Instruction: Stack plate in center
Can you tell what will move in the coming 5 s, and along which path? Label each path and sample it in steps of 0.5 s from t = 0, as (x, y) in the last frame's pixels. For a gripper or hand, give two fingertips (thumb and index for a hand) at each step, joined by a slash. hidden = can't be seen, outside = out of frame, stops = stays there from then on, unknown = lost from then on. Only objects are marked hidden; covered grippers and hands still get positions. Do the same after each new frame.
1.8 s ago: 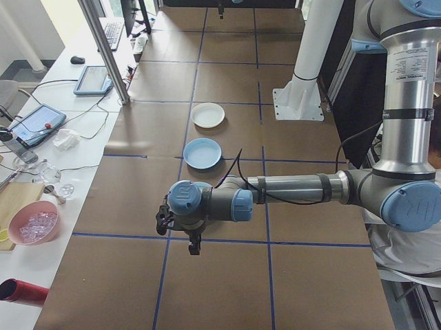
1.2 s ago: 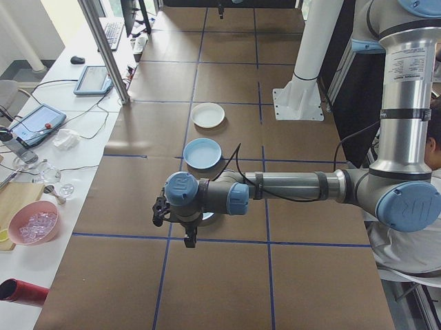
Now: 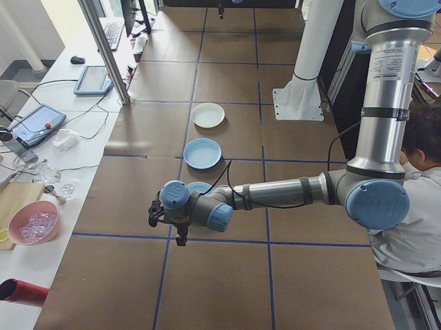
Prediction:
light blue plate: (197, 201) (197, 201) (197, 201) (197, 201) (197, 201) (197, 197) (196, 184) (198, 169) (203, 152) stops
left gripper: (181, 245)/(182, 240) (181, 241)/(182, 236) (181, 237)/(182, 232) (181, 234)/(183, 228) (185, 231)/(187, 226) (186, 226)/(188, 220) (184, 215)/(186, 210) (185, 201)/(187, 196) (189, 181)/(191, 176) (190, 175)/(191, 170) (189, 171)/(190, 167)
hand on the left: outside outside outside (390, 179)/(387, 177) (393, 181)/(390, 179) (395, 183)/(391, 179) (395, 182)/(390, 179) (393, 182)/(388, 180) (389, 183)/(385, 181) (383, 181)/(378, 179) (376, 178)/(369, 176)

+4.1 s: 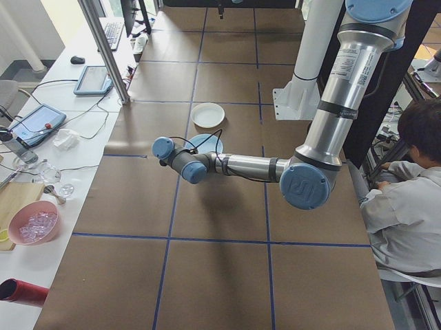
left gripper: (190, 177)/(192, 173) (189, 174)/(191, 170) (189, 171)/(190, 167) (189, 171)/(190, 166) (185, 167)/(187, 162) (182, 163)/(184, 158) (181, 157)/(183, 152) (190, 145)/(190, 140) (197, 133)/(197, 128) (199, 132)/(199, 127) (201, 130)/(201, 126)
hand on the left: (389, 184)/(385, 181) (382, 181)/(376, 178) (376, 179)/(369, 176) (381, 190)/(377, 188) stops
hand on the right: (385, 168)/(381, 166) (381, 168)/(377, 166) (377, 169)/(374, 165) outside outside outside outside outside outside outside (383, 194)/(379, 190)

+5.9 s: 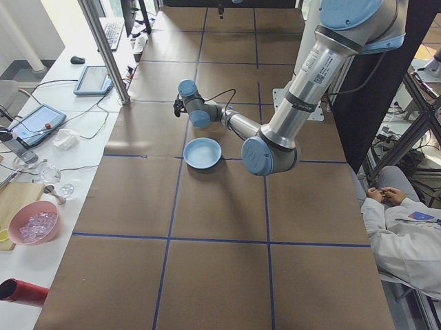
white plate: (207, 112) (204, 128) (202, 143) (202, 151) stops
left gripper: (198, 127)/(199, 124) (196, 144)/(197, 140) (195, 160)/(196, 156) (193, 168)/(194, 164) (188, 174)/(190, 169) (179, 187)/(181, 182) (171, 200)/(172, 195) (171, 218)/(172, 212) (174, 237)/(176, 232) (178, 257)/(179, 251) (178, 257)/(179, 251)

